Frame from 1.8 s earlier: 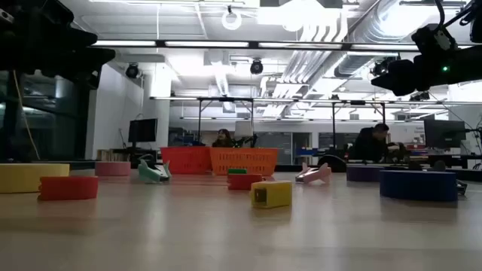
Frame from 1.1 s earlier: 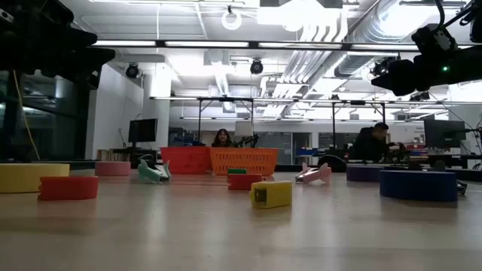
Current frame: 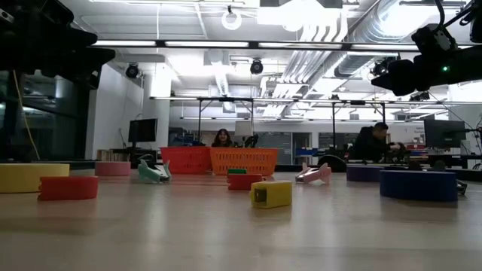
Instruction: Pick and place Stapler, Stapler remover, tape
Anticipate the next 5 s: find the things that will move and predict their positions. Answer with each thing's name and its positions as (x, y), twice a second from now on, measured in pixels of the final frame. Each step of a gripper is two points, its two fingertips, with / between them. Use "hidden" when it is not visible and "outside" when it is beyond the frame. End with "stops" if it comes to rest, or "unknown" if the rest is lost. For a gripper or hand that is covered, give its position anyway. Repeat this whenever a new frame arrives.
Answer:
robot's right gripper: (371, 83)/(383, 81) (371, 83)/(383, 81) (371, 83)/(383, 81) (371, 82)/(383, 80) (376, 95)/(390, 93) (357, 120)/(369, 119) (354, 155)/(365, 153) (348, 172)/(359, 170) (352, 158)/(364, 157) (354, 158)/(366, 158) (349, 169)/(361, 170)

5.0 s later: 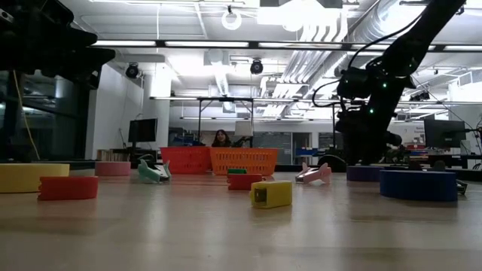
blue tape roll: hidden hidden hidden hidden hidden (308, 128) (278, 132) (248, 136) (238, 146) (233, 158) (231, 161)
robot's right gripper: (349, 169)/(361, 170) (352, 171)/(362, 171) (357, 171)/(361, 172) (359, 171)/(360, 172) (334, 156)/(336, 156) (300, 124)/(301, 125) (266, 115)/(267, 115) (240, 130)/(241, 130) (230, 147)/(232, 148) (224, 149)/(225, 150) (224, 150)/(226, 150)

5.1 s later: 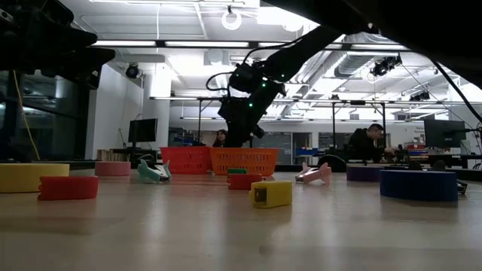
robot's right gripper: (223, 150)/(225, 150) (222, 150)/(224, 150) (224, 151)/(229, 152) (228, 144)/(234, 145) (266, 141)/(271, 142) (297, 145)/(301, 144) (336, 150)/(339, 149) (372, 150)/(379, 151) (375, 166)/(384, 167) (369, 165)/(379, 167) (372, 174)/(382, 176)

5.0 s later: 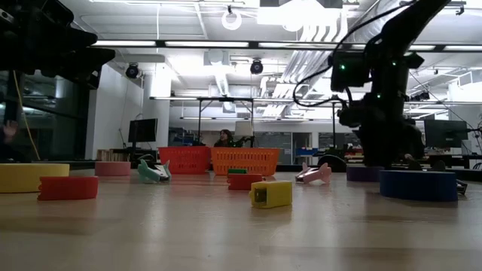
purple tape roll: (366, 173) (368, 174) (355, 162) (299, 134) (258, 123) (250, 137) (249, 149) (254, 154) stops
robot's right gripper: (372, 174)/(382, 176) (372, 176)/(381, 178) (357, 164)/(358, 165) (287, 113)/(288, 113) (256, 122)/(257, 123) (249, 136)/(250, 136) (252, 149)/(254, 149) (256, 152)/(258, 152) (256, 152)/(260, 152) (260, 148)/(264, 149) (287, 143)/(290, 144)

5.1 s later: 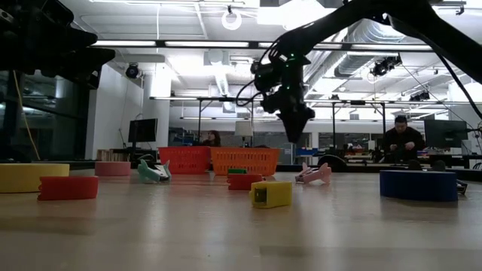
dark blue tape roll: (418, 185) (418, 185) (418, 185) (418, 185) (418, 185) (418, 185) (418, 185) (416, 184) (337, 142) (301, 142) (265, 143)
robot's right gripper: (293, 143)/(296, 144) (303, 135)/(306, 134) (321, 142)/(322, 141) (379, 138)/(376, 139) (407, 138)/(393, 140) (408, 163)/(388, 163) (417, 182)/(390, 180) (401, 184)/(391, 184) (326, 144)/(323, 144) (252, 106)/(253, 106) (228, 122)/(229, 121)

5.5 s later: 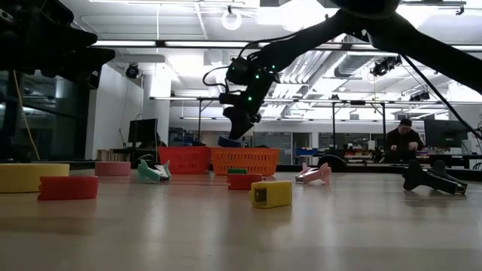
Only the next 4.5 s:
robot's right gripper: (231, 142)/(232, 142) (231, 145)/(232, 145) (231, 146)/(232, 146) (228, 146)/(231, 146) (235, 136)/(239, 137) (255, 134)/(258, 135) (266, 133)/(269, 131) (269, 131)/(271, 129) (268, 141)/(271, 139) (258, 165)/(262, 163)

